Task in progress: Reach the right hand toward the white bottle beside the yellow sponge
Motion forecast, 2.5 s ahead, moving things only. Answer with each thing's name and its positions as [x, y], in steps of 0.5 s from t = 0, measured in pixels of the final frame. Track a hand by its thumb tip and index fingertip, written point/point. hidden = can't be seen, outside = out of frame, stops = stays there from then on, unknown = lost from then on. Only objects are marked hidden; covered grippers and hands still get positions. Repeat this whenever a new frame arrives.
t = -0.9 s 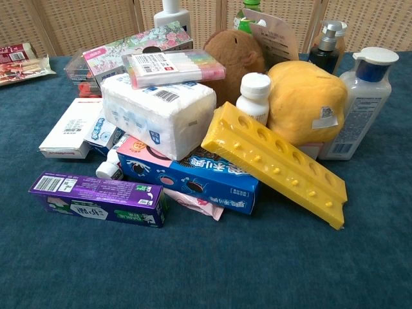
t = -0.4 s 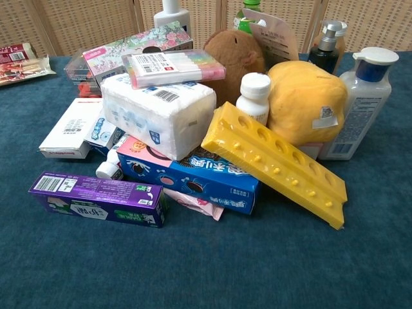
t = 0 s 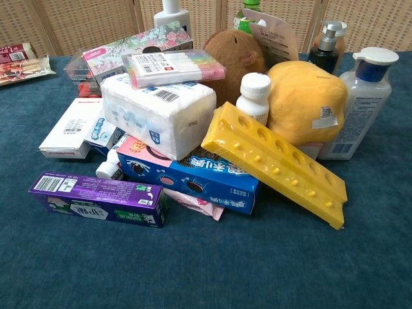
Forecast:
white pump bottle with blue collar: [355, 107] [355, 107] [354, 106] [362, 103] [378, 73] [383, 33]
five-fingered robot hand: outside [380, 133]/[388, 66] [357, 131]/[363, 63] [349, 122]/[362, 54] [366, 81]/[390, 25] [377, 35]/[402, 0]

